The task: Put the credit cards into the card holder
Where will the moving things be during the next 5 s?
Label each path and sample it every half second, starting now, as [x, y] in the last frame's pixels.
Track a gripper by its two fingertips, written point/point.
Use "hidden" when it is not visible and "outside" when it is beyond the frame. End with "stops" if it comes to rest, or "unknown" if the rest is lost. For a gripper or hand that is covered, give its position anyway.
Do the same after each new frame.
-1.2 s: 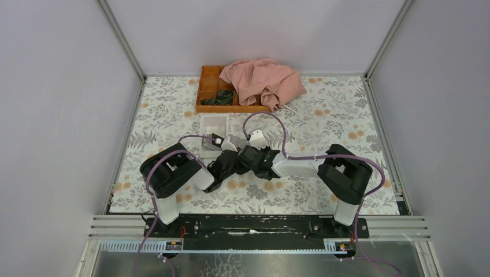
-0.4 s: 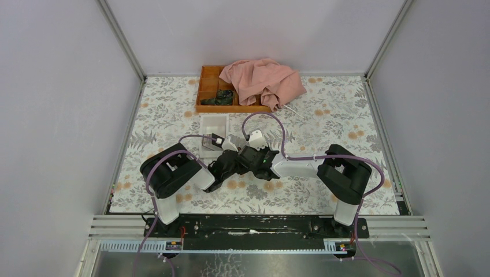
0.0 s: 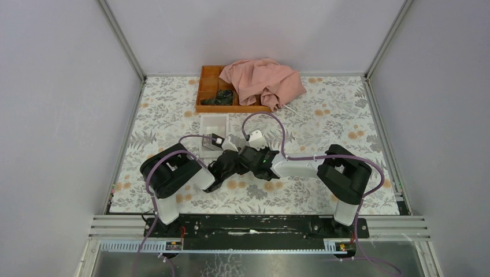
robot's left gripper: [258, 162]/[258, 162] [258, 162]/[258, 162] [258, 162]/[258, 162] [260, 164]/[260, 164] [260, 164]/[260, 164] [260, 165]/[260, 165] [262, 166]/[262, 166] [263, 168]/[263, 168] [263, 168]/[263, 168] [257, 167]/[257, 167] [272, 157]/[272, 157]

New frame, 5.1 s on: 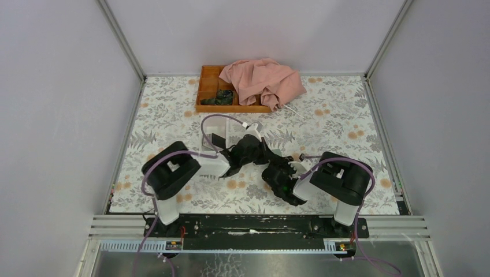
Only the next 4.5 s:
robot's left gripper: [276, 157]/[276, 157] [271, 158]/[271, 158] [255, 160]/[255, 160] [253, 165]/[253, 165] [255, 170]/[255, 170] [263, 171]/[263, 171] [266, 171]/[266, 171] [267, 168]/[267, 168] [249, 159]/[254, 159] [230, 141]/[246, 139]
robot's right gripper: [277, 158]/[277, 158] [278, 157]/[279, 158] [278, 160]/[280, 161] [279, 159]/[282, 159] [281, 153]/[284, 154] [291, 162]/[293, 162] [292, 164]/[293, 165] [297, 167]/[298, 167] [299, 160]/[308, 161] [306, 149]/[326, 155]

